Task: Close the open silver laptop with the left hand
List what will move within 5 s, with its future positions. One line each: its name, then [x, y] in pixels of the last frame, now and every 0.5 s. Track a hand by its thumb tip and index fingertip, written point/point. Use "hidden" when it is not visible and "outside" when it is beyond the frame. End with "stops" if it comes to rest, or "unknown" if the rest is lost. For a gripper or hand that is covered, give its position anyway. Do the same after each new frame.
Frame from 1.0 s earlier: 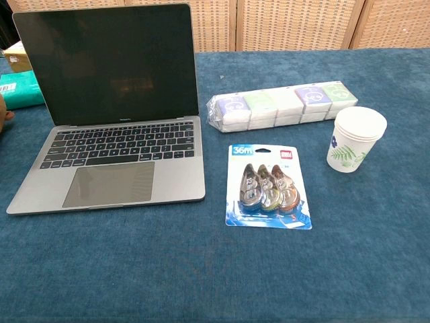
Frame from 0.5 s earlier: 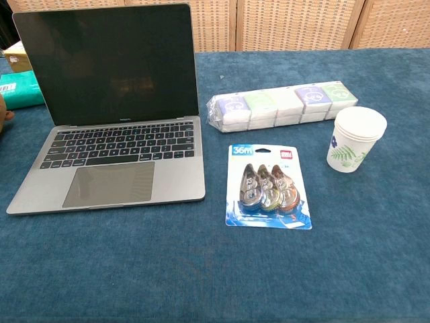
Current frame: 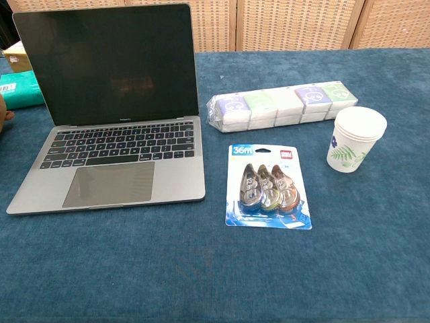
left robot hand: outside [15, 29]/[10, 0] [19, 26]/[20, 0] [39, 32]/[42, 0] [56, 39]/[60, 0] [72, 44]/[77, 0] [84, 44]/[105, 5] [90, 46]/[108, 10] [92, 44]/[110, 11] [94, 42]/[112, 11] [95, 44]/[114, 13]

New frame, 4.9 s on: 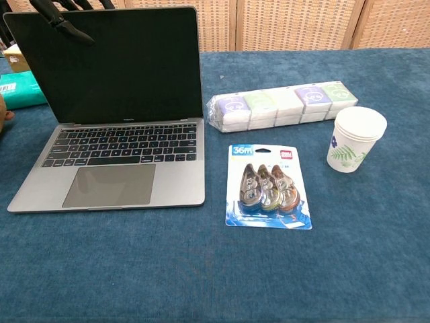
silver laptop: [112, 113] [112, 114] [114, 118] [113, 123] [112, 133] [112, 143] [112, 155] [112, 163] [113, 166] stops
left robot hand: [94, 43]/[113, 12] [97, 48]/[118, 16] [100, 52]/[124, 22] [96, 66]/[122, 34] [94, 87]/[123, 56] [93, 109]/[124, 78] [98, 132]/[129, 103] [95, 164]/[128, 133] [87, 196]/[122, 164] [79, 218]/[114, 184] [72, 227]/[107, 194]

